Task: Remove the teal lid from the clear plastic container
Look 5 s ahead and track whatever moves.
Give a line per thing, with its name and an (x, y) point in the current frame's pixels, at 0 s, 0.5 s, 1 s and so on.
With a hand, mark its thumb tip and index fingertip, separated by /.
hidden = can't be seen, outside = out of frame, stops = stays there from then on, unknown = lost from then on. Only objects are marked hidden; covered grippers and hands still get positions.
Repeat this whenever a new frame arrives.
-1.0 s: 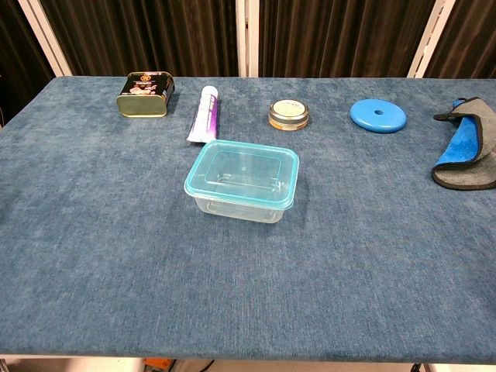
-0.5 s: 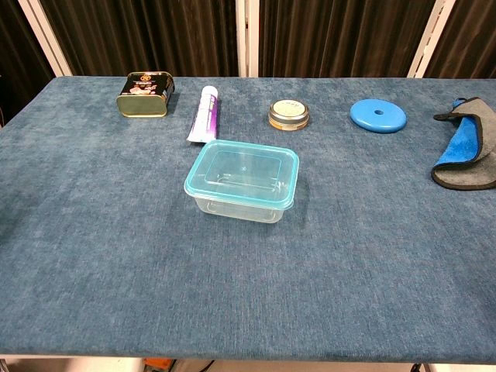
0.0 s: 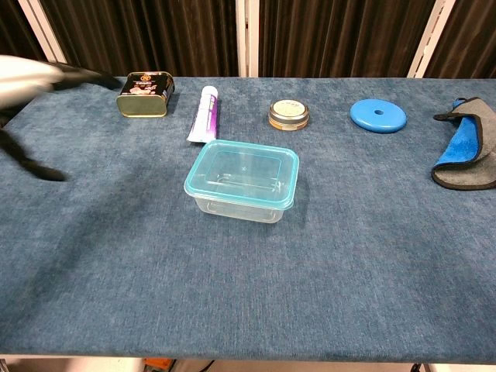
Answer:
teal plastic lid: (243, 173) (243, 173) (244, 173) (252, 172) (264, 173) (267, 177) (269, 177) (267, 176) (267, 171) (269, 169) (270, 164)
clear plastic container: (243, 184) (243, 184) (243, 184) (251, 183) (263, 184) (267, 187) (268, 188) (267, 186) (267, 183) (269, 184) (274, 184)
left robot hand: (64, 177)/(121, 84) (171, 207)/(226, 129) (201, 204)/(252, 129) (220, 207)/(260, 142) (234, 209)/(269, 141) (237, 213)/(271, 145) (240, 214)/(274, 146) (239, 214)/(272, 144) (239, 212)/(270, 143) (239, 213)/(271, 143) (243, 212)/(276, 142)
right robot hand: outside outside outside (470, 143)/(437, 42) (340, 199)/(281, 96) (315, 210)/(261, 113) (308, 217)/(258, 121) (307, 212)/(258, 114) (308, 199)/(262, 97) (307, 189)/(263, 88) (306, 168)/(300, 160)

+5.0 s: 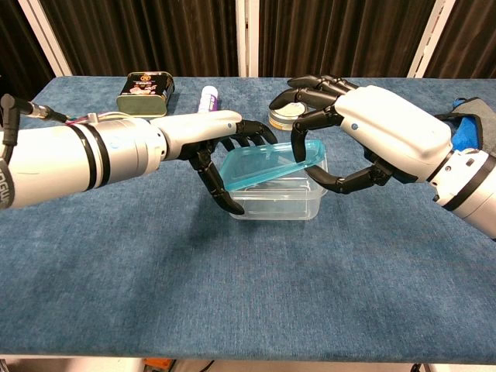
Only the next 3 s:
teal plastic lid: (270, 164) (270, 159) (277, 143) (310, 120) (369, 121) (363, 173) (362, 183)
clear plastic container: (274, 184) (274, 187) (272, 191) (267, 191) (263, 194) stops
left robot hand: (243, 212)/(276, 142) (238, 211)/(276, 129) (231, 201)/(268, 119) (215, 193)/(250, 112) (192, 183)/(221, 102) (150, 149)/(174, 63) outside
right robot hand: (306, 168)/(300, 160) (311, 162)/(303, 153) (320, 141)/(312, 131) (359, 97)/(349, 89) (411, 104)/(403, 96) (442, 157)/(419, 71) outside

